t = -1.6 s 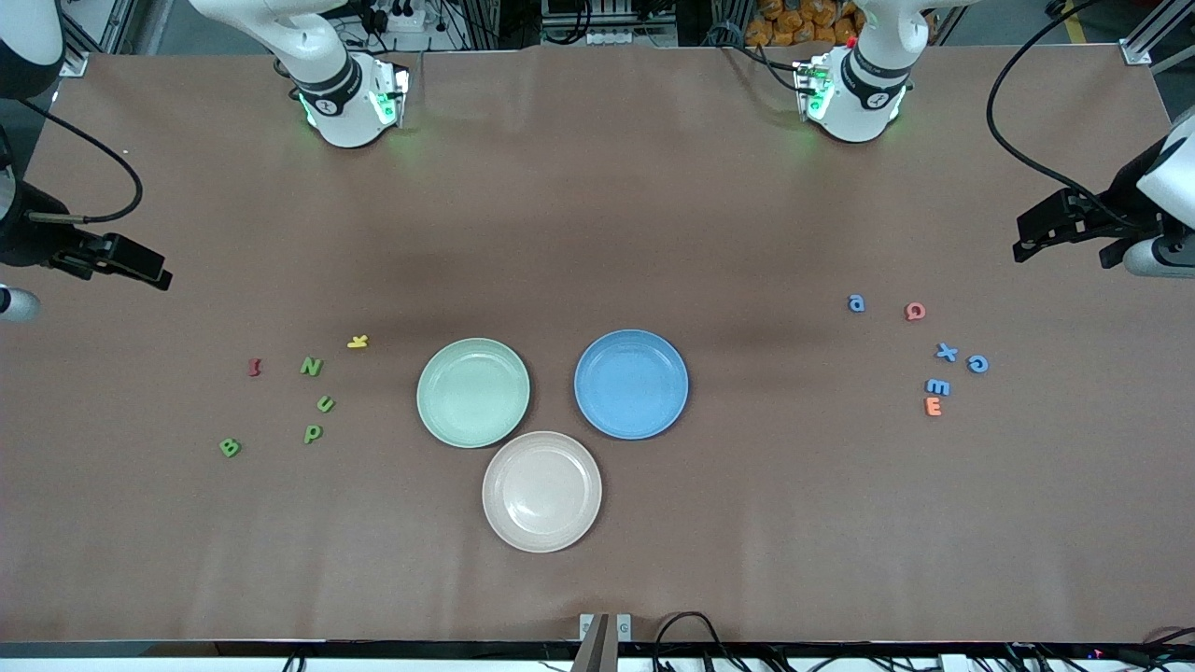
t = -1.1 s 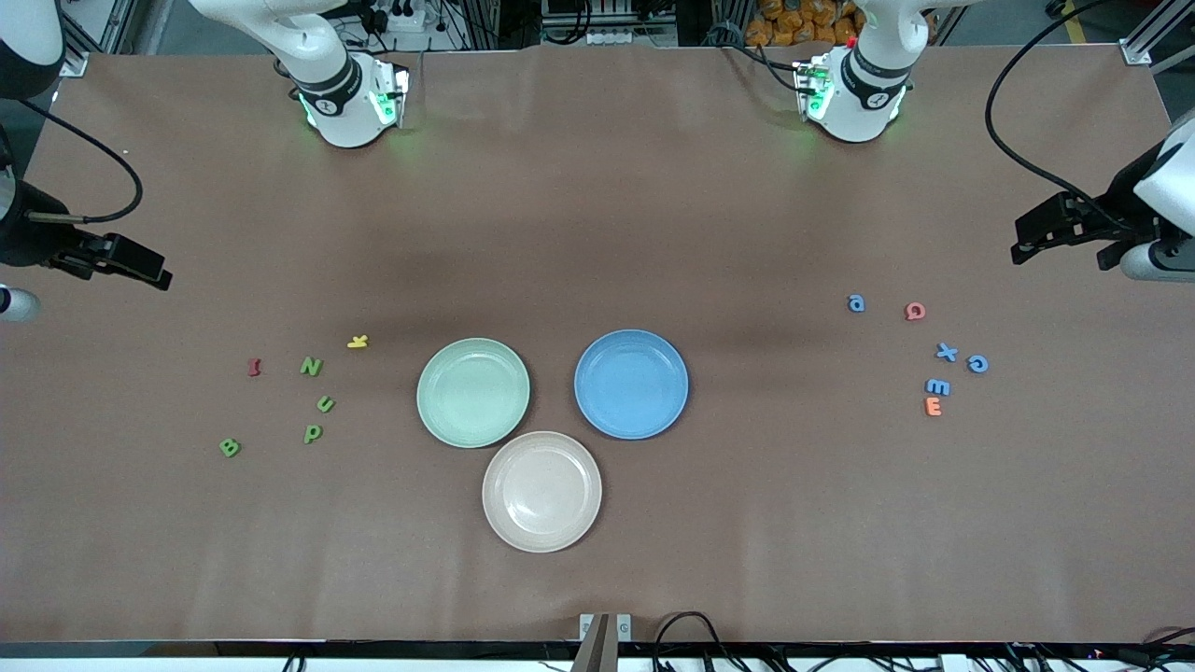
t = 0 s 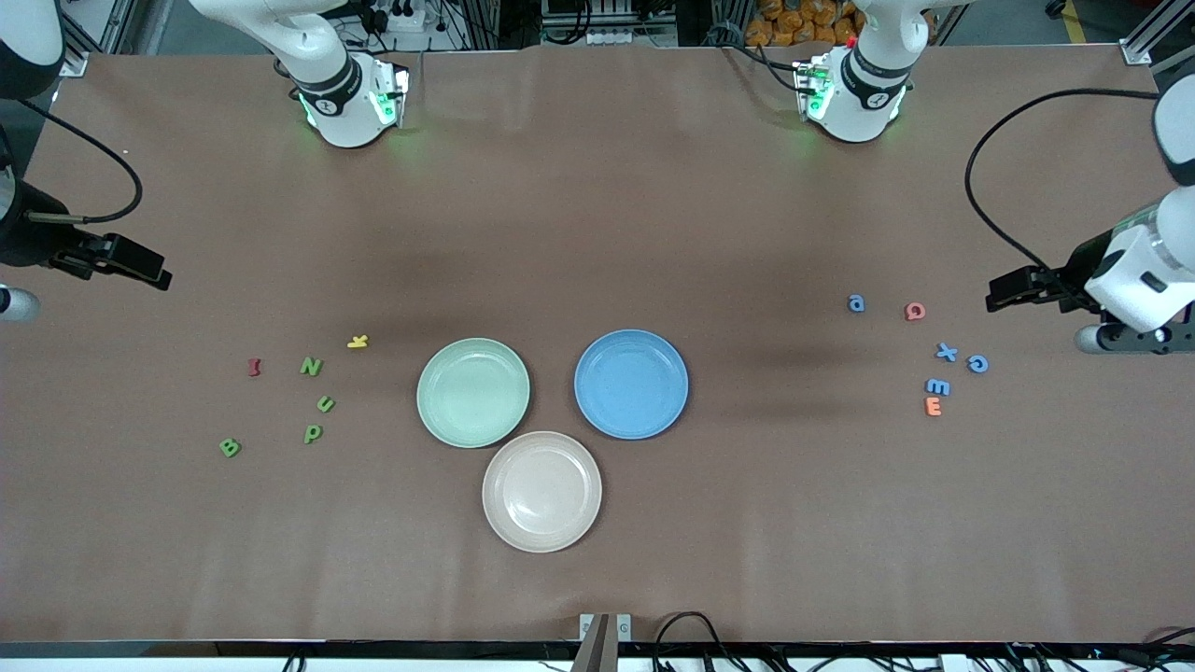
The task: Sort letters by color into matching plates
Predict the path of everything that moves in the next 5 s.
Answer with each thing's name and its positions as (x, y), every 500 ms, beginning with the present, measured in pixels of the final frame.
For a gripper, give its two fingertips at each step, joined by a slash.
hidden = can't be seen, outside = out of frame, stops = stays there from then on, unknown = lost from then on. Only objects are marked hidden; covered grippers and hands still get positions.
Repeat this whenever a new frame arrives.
robot's left gripper: (992, 305)/(1058, 305) (962, 328)/(1021, 330) (954, 325)/(1009, 331) (927, 324)/(978, 339) (924, 332)/(973, 349) (935, 342)/(983, 356) stops
robot's right gripper: (96, 273)/(166, 282) (96, 273)/(166, 282) (96, 273)/(166, 283) (99, 284)/(168, 294) (118, 319)/(178, 332) (142, 340)/(196, 352) (168, 370)/(217, 383) (178, 408)/(223, 423) (184, 430)/(228, 445) (182, 433)/(224, 449) (190, 438)/(232, 454)

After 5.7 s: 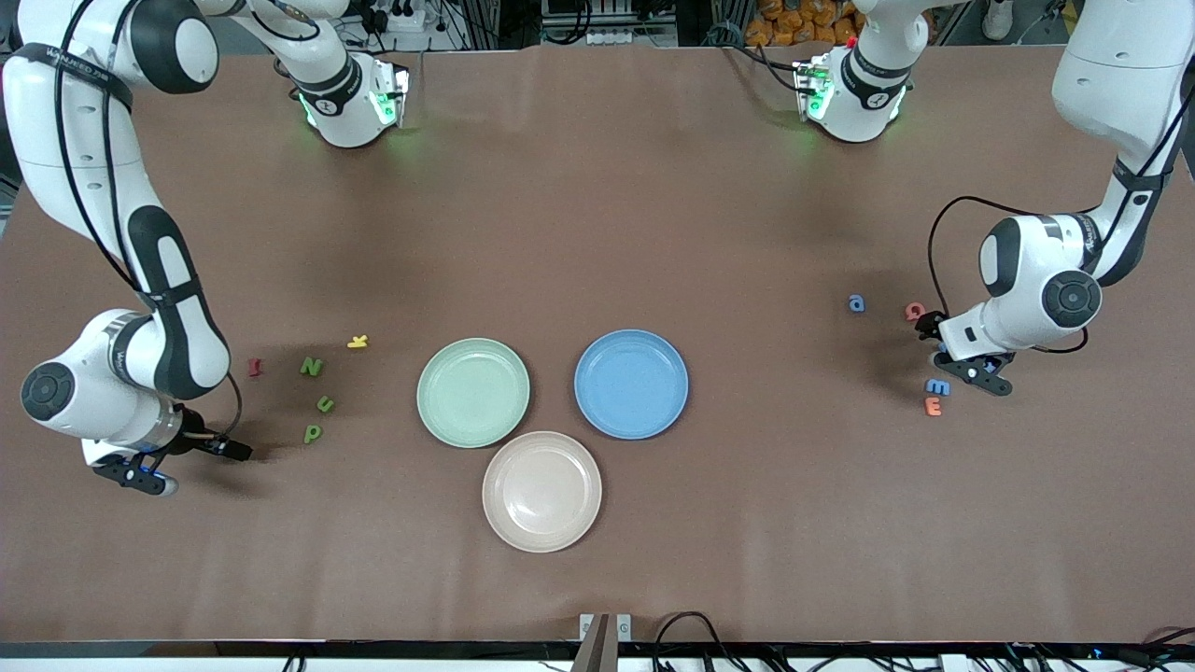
green letter B: hidden hidden hidden hidden hidden (281, 435) (351, 415) (422, 396) (477, 380) (488, 375) (497, 371)
blue letter X: (945, 351) (945, 351) (943, 360) (938, 372) (912, 382) (887, 386) hidden hidden hidden hidden hidden
robot's left gripper: (924, 337)/(969, 358) (934, 342)/(961, 354) (940, 346)/(957, 353) (931, 363)/(948, 370) (913, 379)/(931, 384) (868, 381)/(887, 385) (816, 381)/(835, 382) (758, 376)/(776, 375) (702, 368)/(720, 366) (683, 361)/(701, 359) (661, 368)/(678, 364)
robot's right gripper: (208, 440)/(247, 454) (217, 442)/(245, 452) (222, 442)/(242, 449) (224, 441)/(240, 447) (232, 441)/(249, 447) (274, 432)/(293, 434) (354, 418)/(375, 417) (431, 395)/(452, 390) (451, 385)/(482, 376) (408, 402)/(459, 387) (326, 426)/(378, 413)

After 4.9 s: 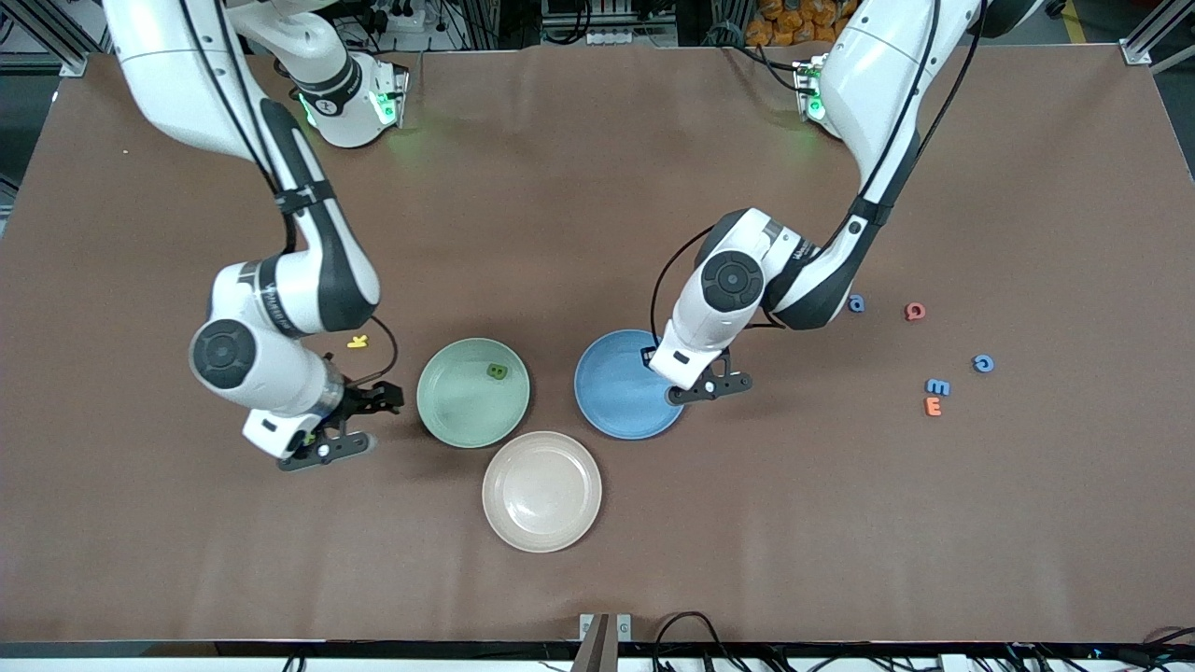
robot's left gripper: (664, 368)/(682, 365) (646, 368)/(665, 364) (640, 377)/(688, 367) (705, 389)/(757, 381) (788, 393)/(841, 390) (845, 378)/(898, 380) (916, 361)/(968, 369) (944, 349)/(995, 353) (967, 357)/(1019, 359) stops
robot's right gripper: (342, 423)/(394, 408) (284, 432)/(337, 423) (271, 443)/(322, 436) (277, 444)/(325, 438) (283, 437)/(330, 431) (292, 434)/(333, 428) (304, 434)/(328, 430) stops

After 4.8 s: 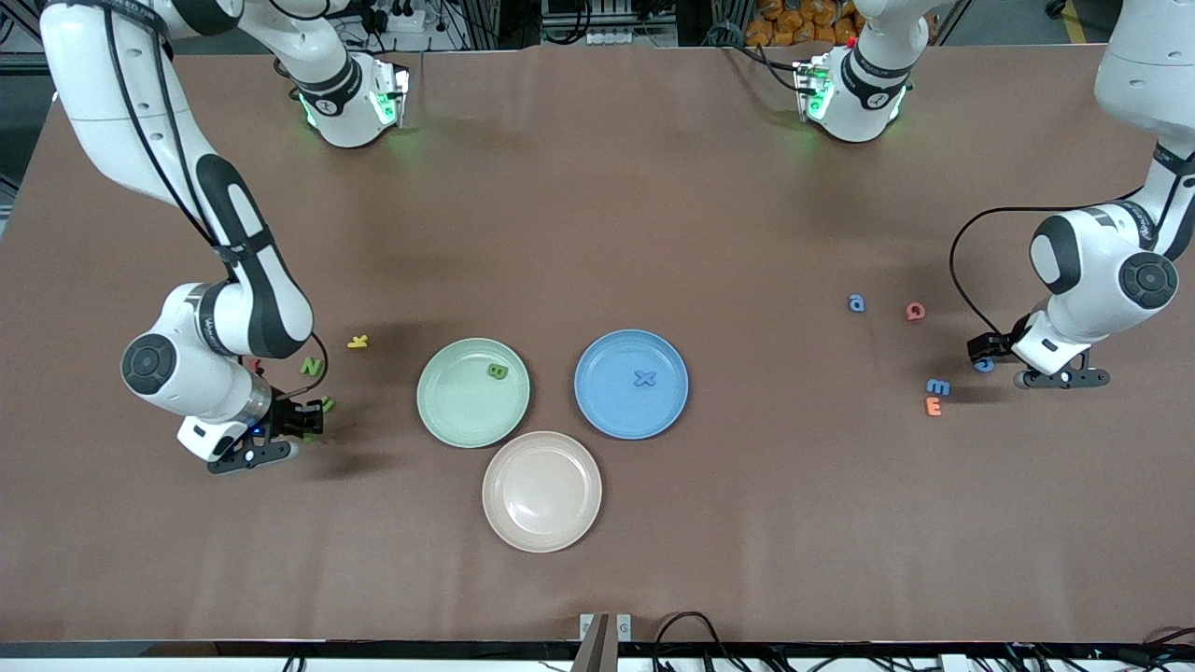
green letter P: (310, 431) (322, 425) (356, 417) (422, 399) (463, 387) stops
round blue letter G: (982, 364) (983, 364) (989, 367) (987, 374) (973, 390) (927, 397) (868, 396) hidden hidden (665, 383) (665, 383)
robot's left gripper: (975, 359)/(1024, 357) (970, 361)/(1016, 357) (981, 367)/(1002, 365) (978, 372)/(996, 371) (963, 389)/(982, 388) (917, 396)/(937, 394) (854, 392)/(873, 389) (796, 379)/(815, 374) (706, 363)/(724, 357) (655, 359)/(673, 352) (643, 367)/(684, 352)
robot's right gripper: (305, 432)/(319, 429) (316, 426)/(330, 422) (351, 419)/(365, 418) (411, 400)/(426, 401) (457, 381)/(474, 383) (427, 384)/(474, 386) (385, 400)/(435, 401) (342, 411)/(391, 411) (311, 412)/(359, 416) (299, 400)/(343, 415) (302, 396)/(342, 419)

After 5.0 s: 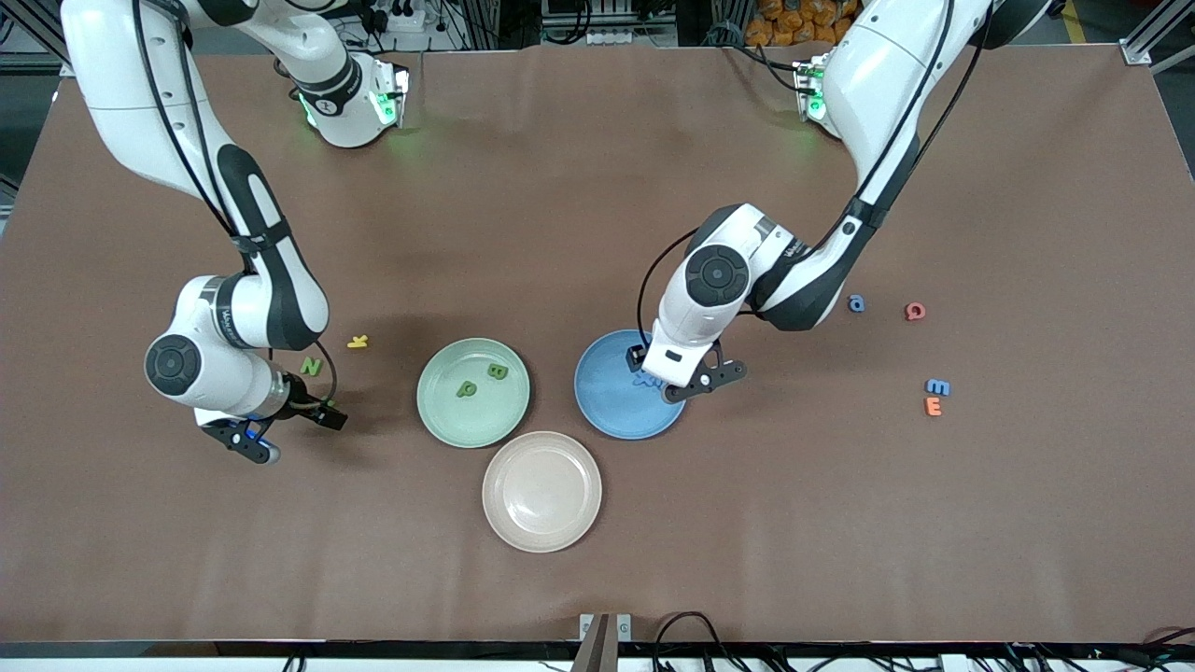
green letter U: hidden hidden hidden hidden hidden (352, 405) (415, 397) (462, 405) (483, 411) stops
robot's left gripper: (643, 366)/(683, 352) (681, 384)/(730, 370) (708, 383)/(757, 371) (758, 380)/(807, 371) (782, 350)/(831, 344) (810, 333)/(859, 330) (813, 324)/(861, 322) (835, 319)/(883, 317) (834, 308)/(881, 306) stops
robot's right gripper: (302, 396)/(341, 418) (308, 395)/(345, 417) (323, 401)/(339, 410) (326, 403)/(337, 409) (321, 408)/(334, 410) (345, 410)/(359, 408) (405, 405)/(418, 400) (447, 393)/(463, 386) (426, 394)/(473, 376) (358, 406)/(407, 390) (297, 397)/(346, 394)

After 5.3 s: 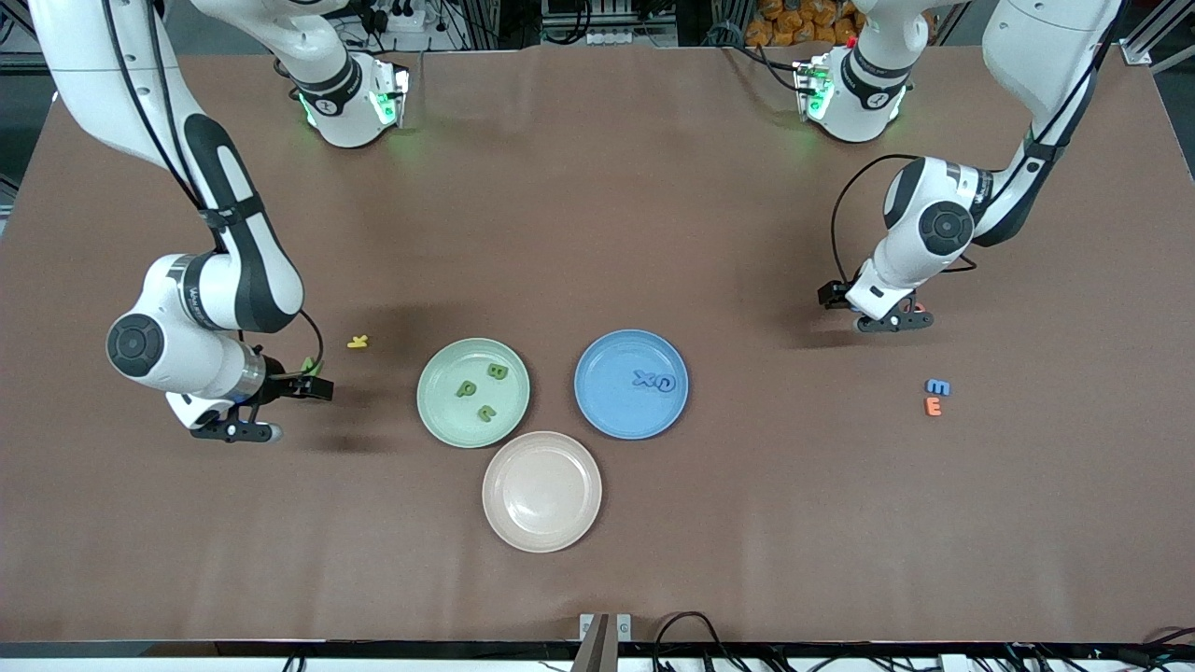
green letter N: (310, 366) (310, 366) hidden hidden hidden hidden hidden (331, 381) (395, 371) (432, 367) (458, 366)
robot's left gripper: (828, 305)/(873, 301) (838, 309)/(865, 306) (846, 310)/(863, 308) (849, 328)/(862, 326) (827, 341)/(841, 337) (771, 348)/(784, 344) (716, 362)/(729, 357) (678, 369)/(691, 365) (627, 355)/(643, 352) (671, 385)/(717, 369) (751, 397)/(803, 383)
robot's right gripper: (281, 392)/(329, 394) (274, 380)/(319, 387) (280, 369)/(323, 376) (288, 364)/(325, 370) (300, 366)/(316, 368) (300, 366)/(316, 368) (292, 375)/(309, 373) (323, 385)/(340, 383) (390, 375)/(407, 375) (436, 360)/(452, 362) (436, 365)/(464, 370)

